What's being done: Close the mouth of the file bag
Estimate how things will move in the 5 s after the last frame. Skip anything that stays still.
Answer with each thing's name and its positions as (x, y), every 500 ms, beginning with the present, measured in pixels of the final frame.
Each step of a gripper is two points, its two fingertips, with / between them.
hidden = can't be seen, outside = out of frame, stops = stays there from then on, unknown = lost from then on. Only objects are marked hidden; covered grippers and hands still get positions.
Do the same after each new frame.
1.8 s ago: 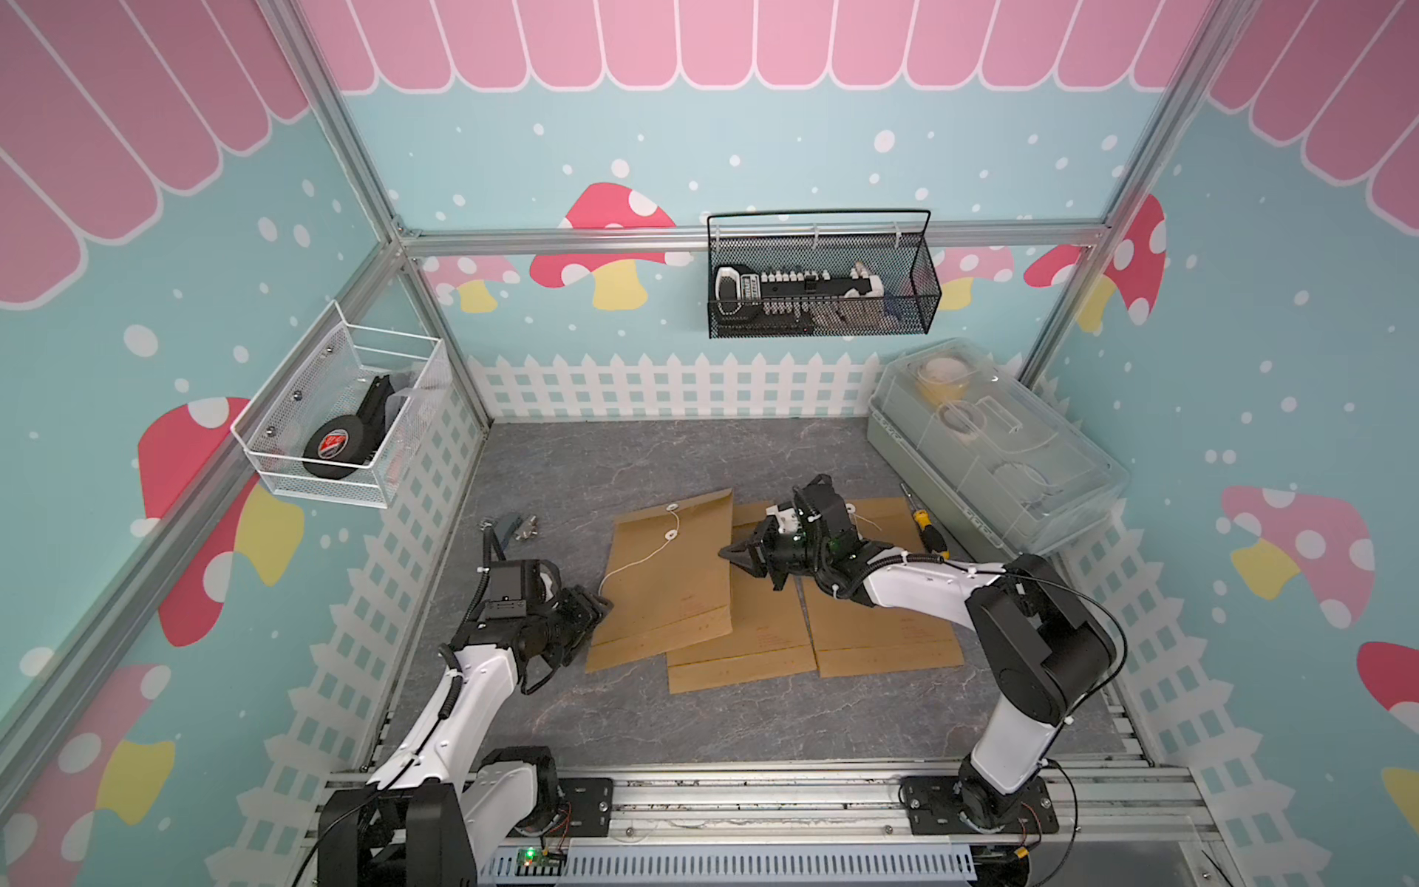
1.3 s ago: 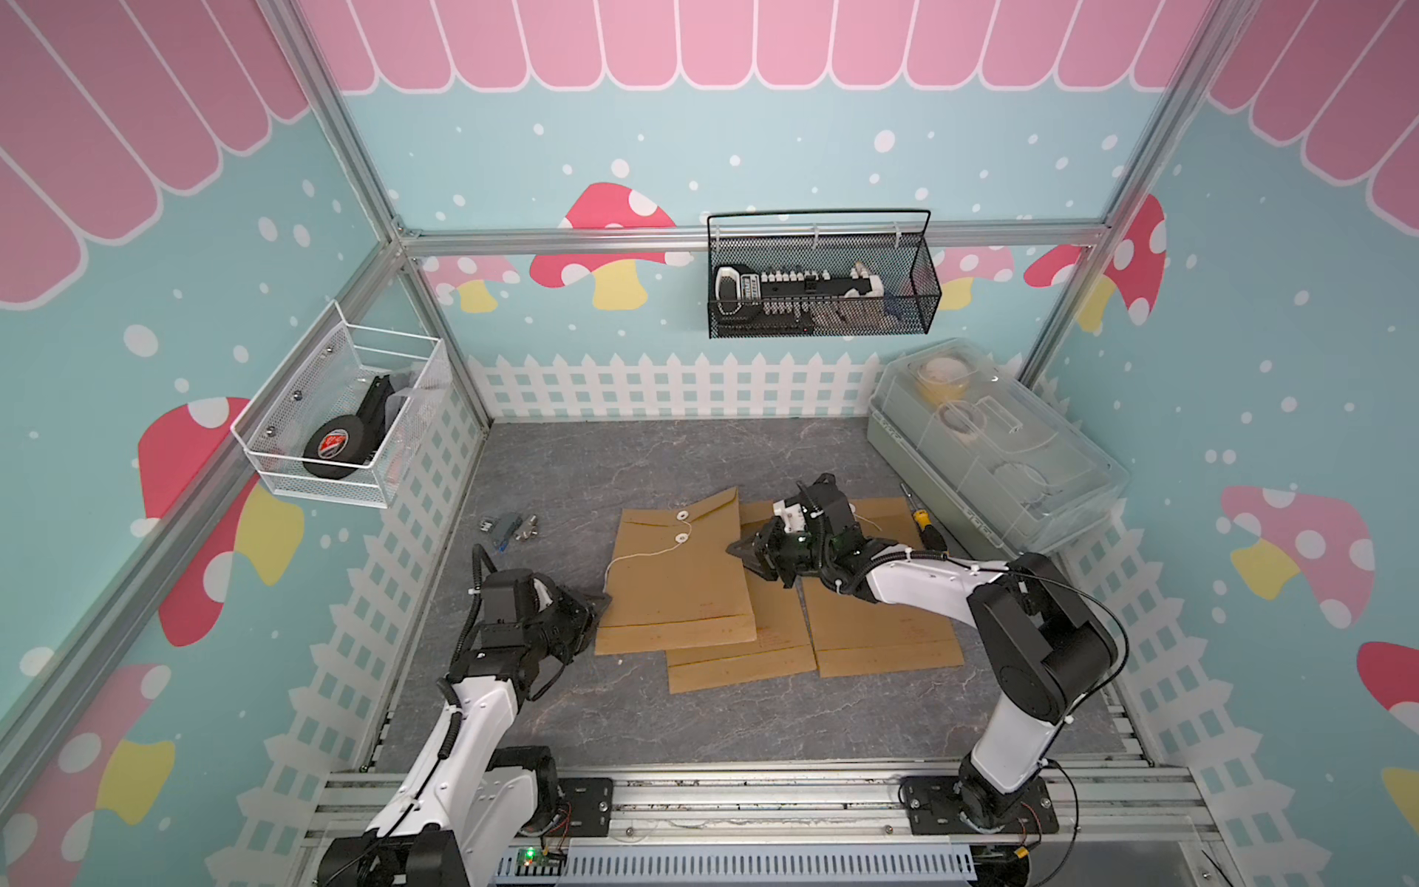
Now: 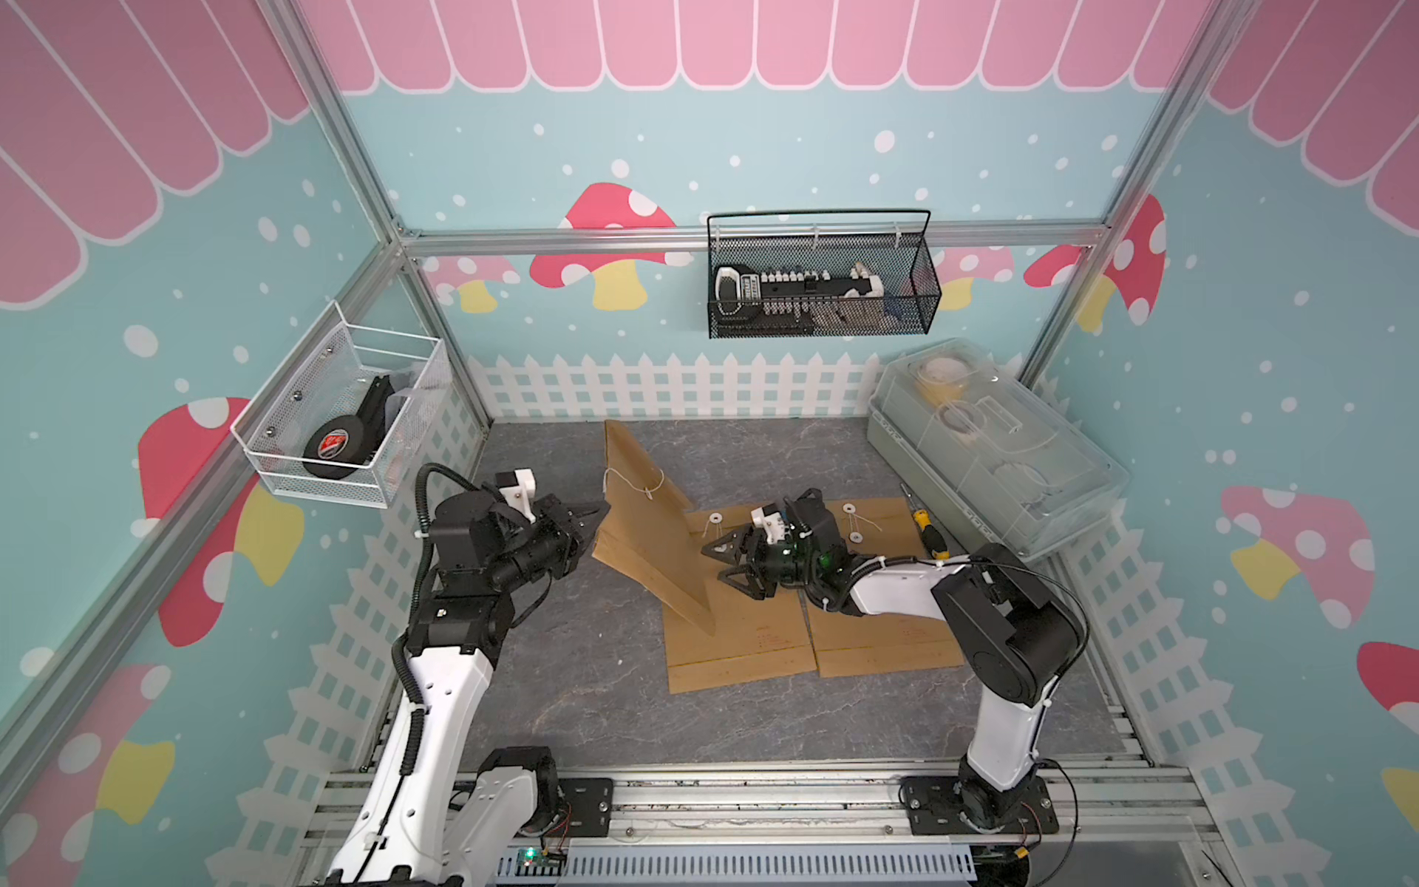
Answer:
brown file bag with string closure: (654, 528) (660, 507) (668, 490) (686, 494) (713, 491) (718, 451) (711, 426) (700, 430) (683, 441) (692, 468) (694, 475)
robot's left gripper: (606, 506)/(606, 505) (614, 485)/(614, 485) (611, 481)/(612, 480) (603, 522)/(613, 505) (573, 504)/(588, 487) (593, 428)/(613, 417) (629, 381)/(641, 378) (639, 364)/(640, 364) (646, 396)/(646, 396) (660, 424)/(660, 424) (675, 437)/(676, 437)
robot's right gripper: (703, 550)/(718, 575) (692, 527)/(697, 558) (709, 492)/(709, 511) (727, 488)/(727, 489) (761, 483)/(761, 483) (761, 450)/(761, 450) (775, 422)/(775, 422) (777, 423)/(777, 422) (795, 418)/(813, 421) (797, 381)/(807, 385) (761, 391)/(768, 394)

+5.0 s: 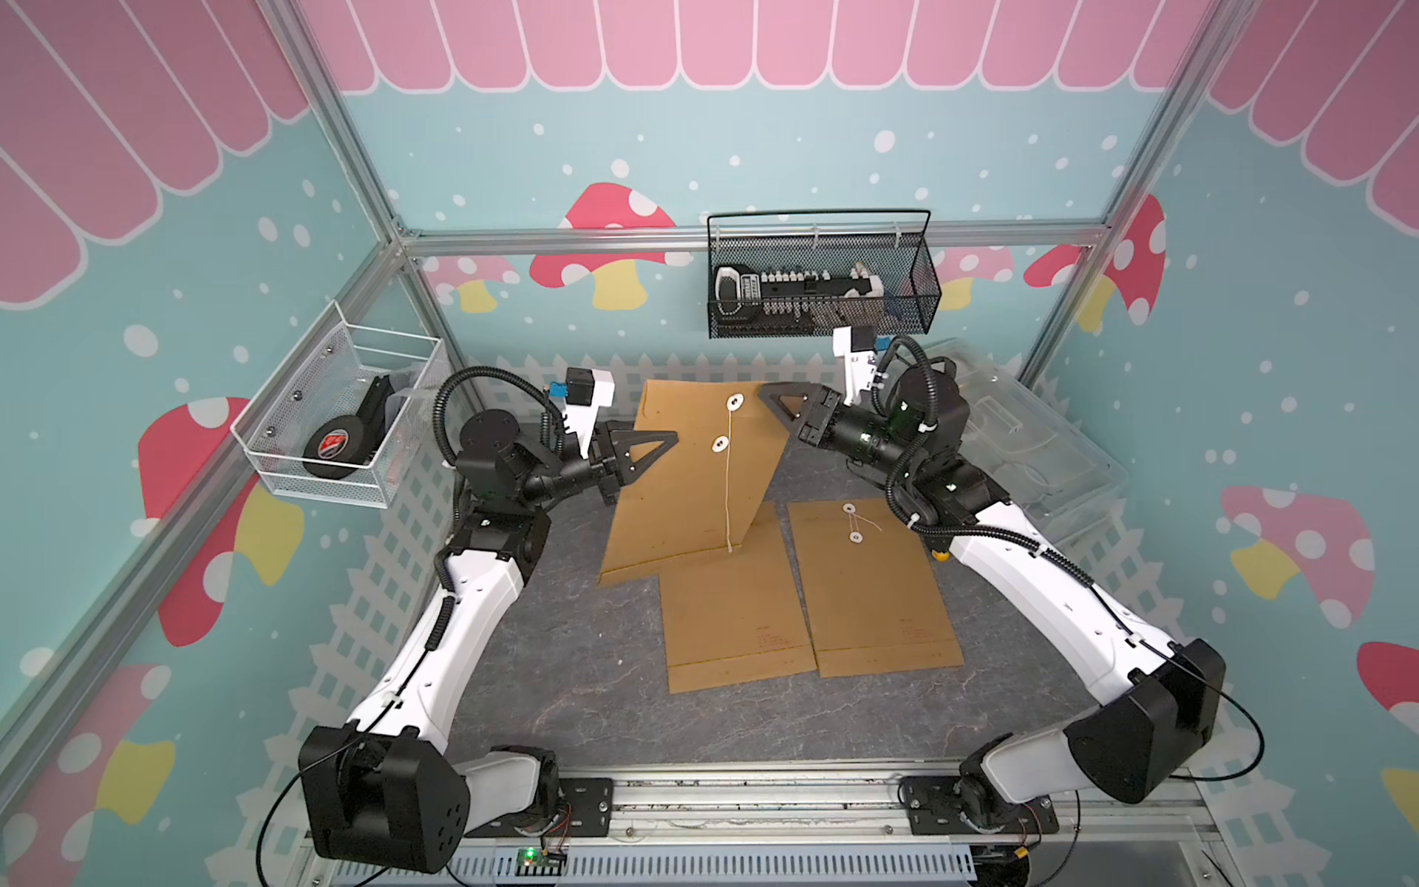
brown file bag with string closure: (694, 475) (694, 463) (682, 445) (676, 435) (674, 415) (671, 413) (670, 412) (671, 415) (674, 421) stops
robot's left gripper: (675, 437)/(676, 437) (683, 437)/(683, 437) (660, 400)/(660, 401) (644, 383)/(645, 383) (646, 366)/(646, 366) (647, 368)/(648, 368) stops
robot's right gripper: (761, 391)/(768, 394) (747, 393)/(754, 395) (749, 423)/(761, 423) (725, 474)/(745, 463) (717, 473)/(734, 464) (705, 456)/(719, 448) (698, 449)/(703, 445) (699, 465)/(699, 465) (698, 476)/(699, 475) (685, 483)/(686, 483) (731, 460)/(732, 459)

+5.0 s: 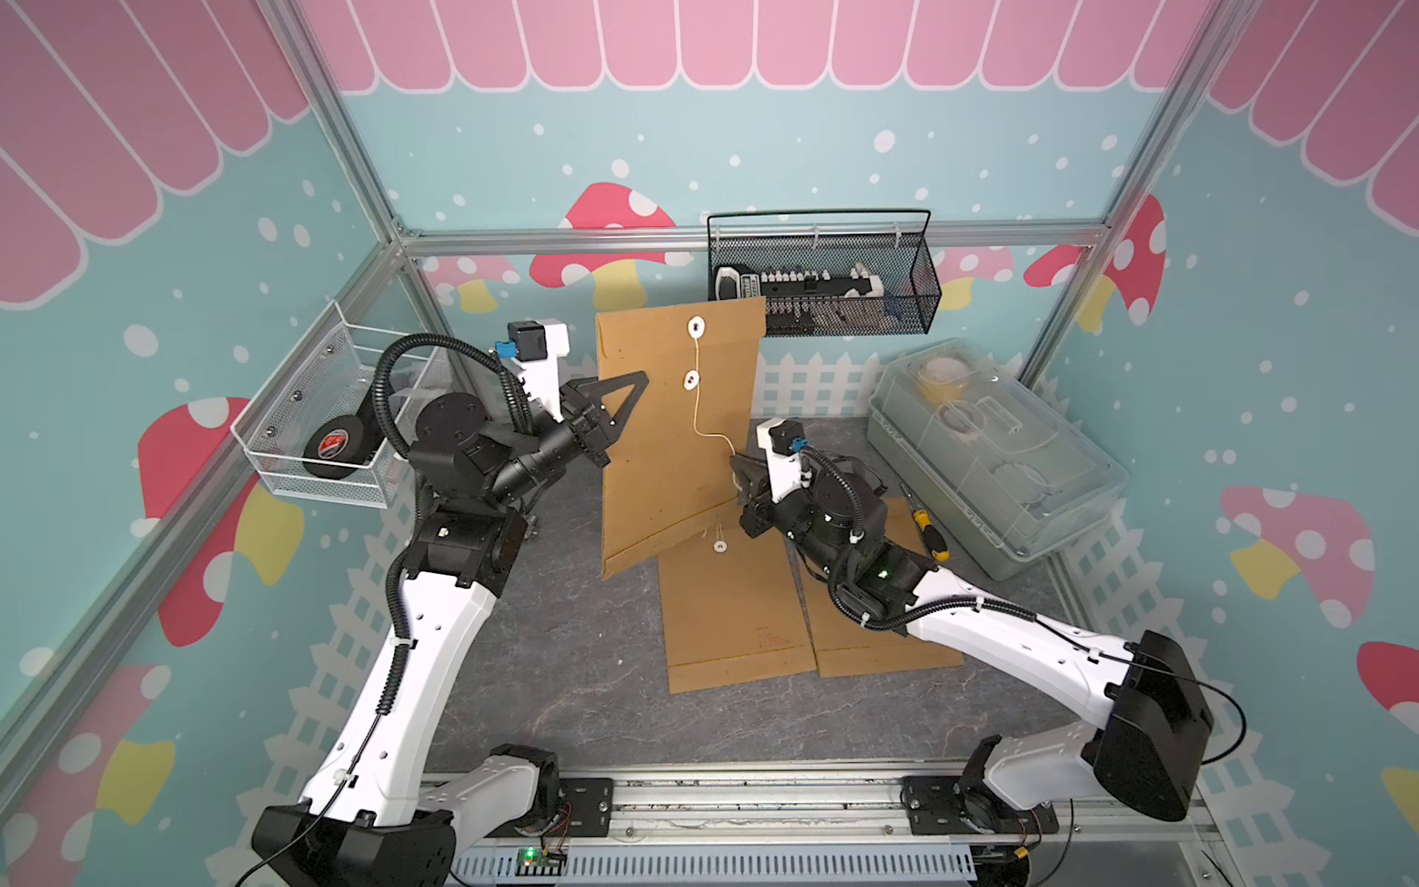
robot's right gripper: (731, 460)/(732, 459) (776, 447)/(777, 447) (796, 446)/(796, 446) (784, 448)/(785, 448) (703, 483)/(703, 482) (648, 516)/(649, 515) (638, 514)/(639, 514) (662, 490)/(663, 489) (699, 463)/(699, 462) (708, 459)/(709, 458) (681, 483)/(682, 483)

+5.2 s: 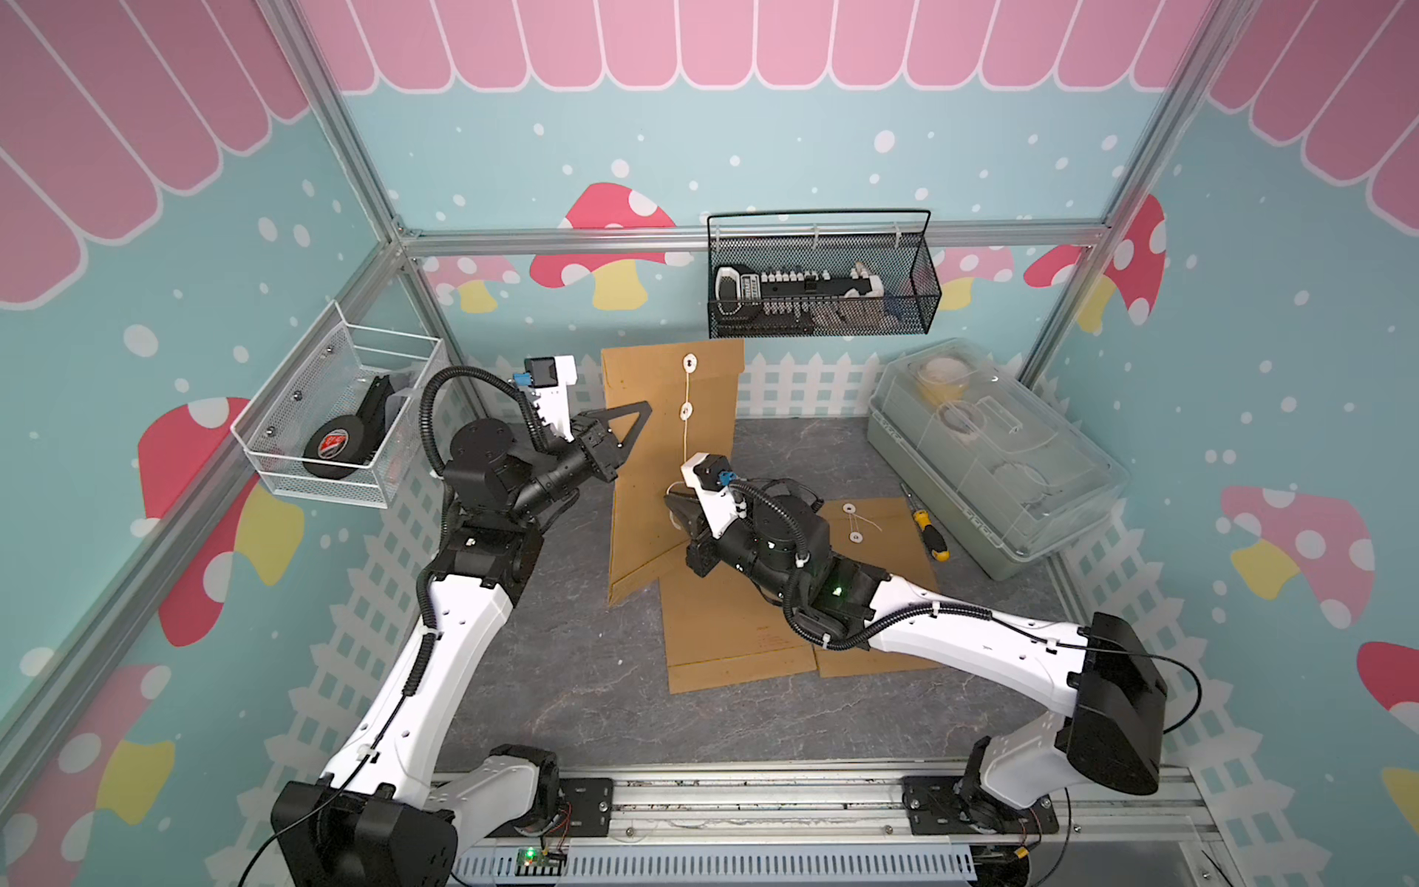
brown file bag with string closure: (670, 461) (677, 467) (678, 469) (674, 463) (672, 459) (670, 457) (670, 459) (680, 472) (684, 488) (688, 510) (697, 529)
robot's left gripper: (647, 407)/(647, 407) (650, 410)/(650, 410) (653, 412)/(653, 412) (655, 414)/(655, 414) (656, 414)/(656, 415) (656, 412)/(656, 412) (656, 412)/(656, 412) (654, 423)/(655, 423) (654, 430)/(655, 430) (664, 451)/(664, 451) (680, 477)/(680, 477)
robot's right gripper: (666, 499)/(667, 498) (641, 523)/(641, 523) (626, 535)/(627, 534) (637, 529)/(638, 528) (652, 516)/(653, 515) (694, 484)/(695, 484) (720, 462)/(720, 461) (767, 428)/(768, 428) (794, 412)/(795, 411) (796, 393)/(797, 393) (775, 399)/(776, 398)

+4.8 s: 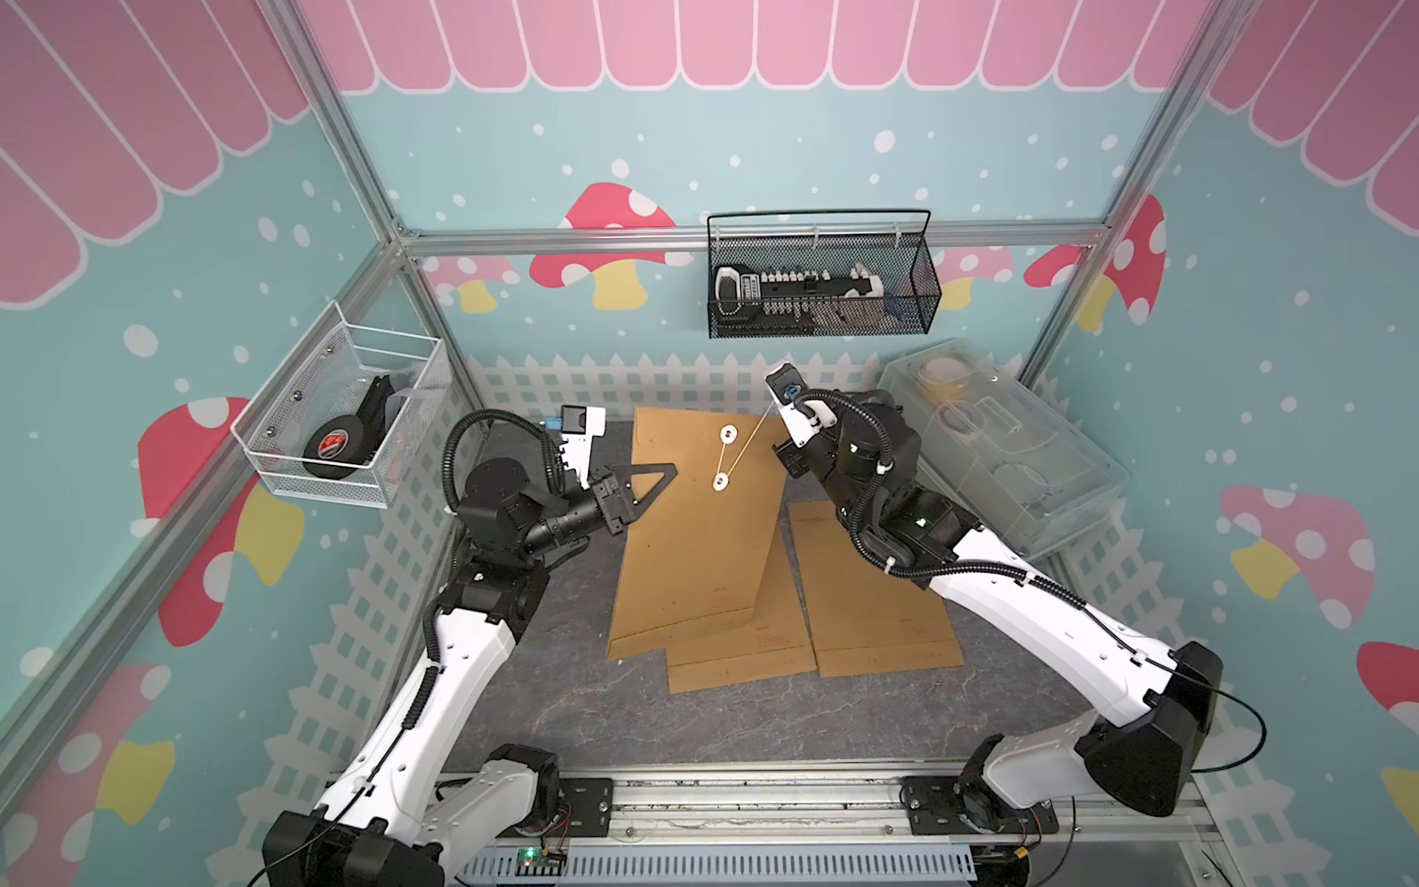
brown file bag with string closure: (696, 526) (699, 535) (702, 543) (702, 544) (698, 539) (696, 534) (686, 518) (693, 505) (698, 502) (693, 498) (686, 490)
robot's right gripper: (784, 392)/(784, 391) (765, 403)/(766, 402) (744, 404)/(745, 404) (717, 418)/(718, 417) (715, 440)/(715, 439) (677, 468)/(678, 467) (678, 490)/(678, 490) (687, 474)/(688, 474) (670, 484)/(671, 483) (682, 482)/(686, 479) (680, 467)/(690, 465)

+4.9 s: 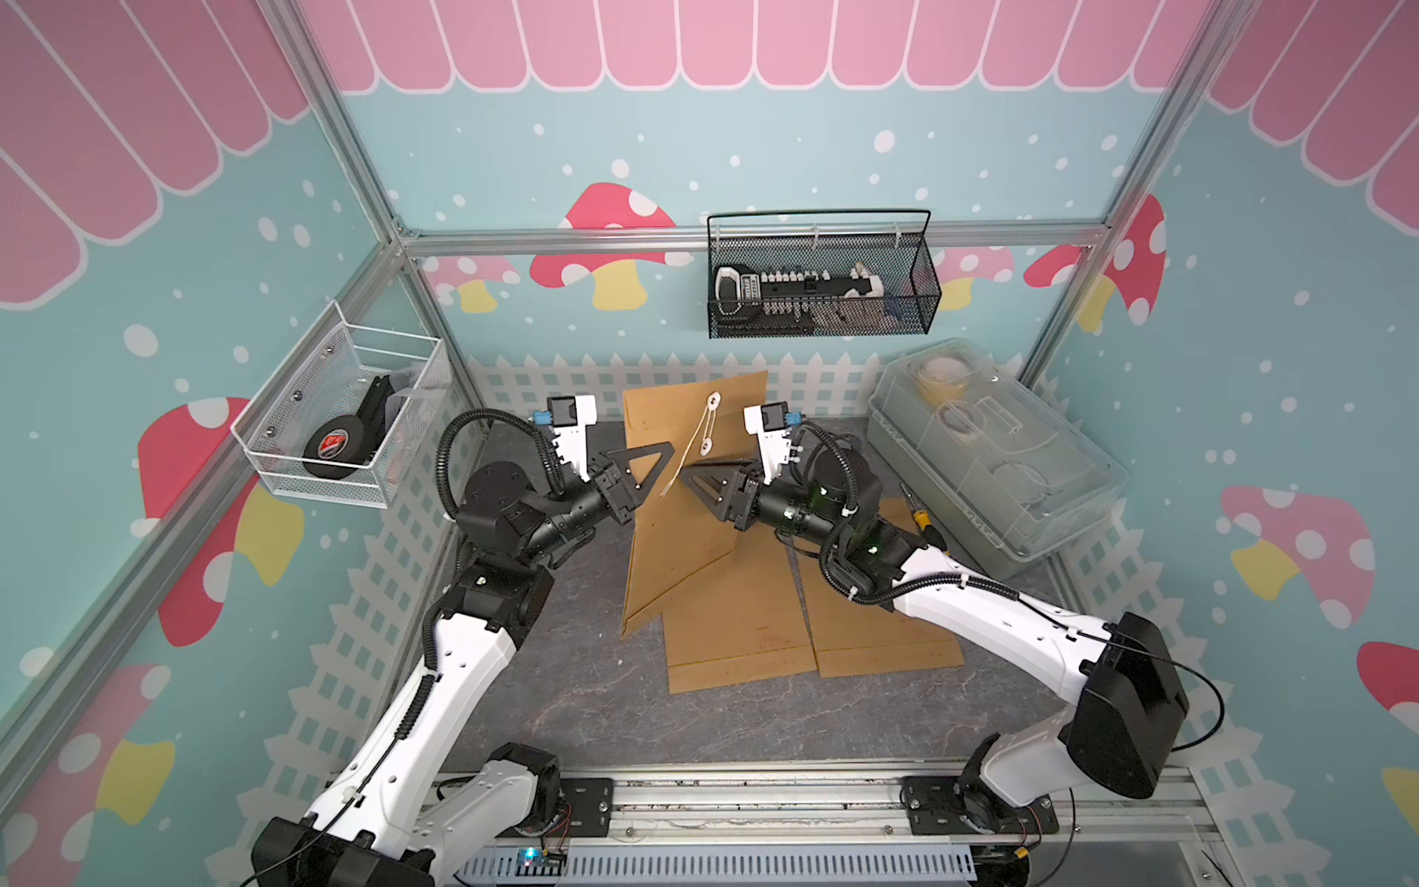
brown file bag with string closure: (687, 492) (678, 481) (674, 475) (681, 483) (692, 493) (696, 497) (696, 496) (698, 498) (701, 505) (703, 513) (707, 526)
robot's left gripper: (670, 448)/(671, 448) (671, 450)/(672, 450) (670, 448)/(670, 448) (671, 450)/(672, 450) (670, 449)/(670, 449) (670, 449)/(670, 450) (670, 450)/(671, 450) (671, 447)/(671, 447) (674, 453)/(675, 453) (680, 461)/(680, 462) (687, 476)/(687, 476)
robot's right gripper: (683, 472)/(694, 468) (677, 465)/(683, 465) (673, 469)/(676, 469) (677, 478)/(677, 478) (692, 485)/(692, 485) (696, 483)/(697, 483) (732, 466)/(732, 466) (768, 447)/(769, 447) (771, 438)/(772, 438) (790, 400)/(791, 400) (779, 393)/(779, 393)

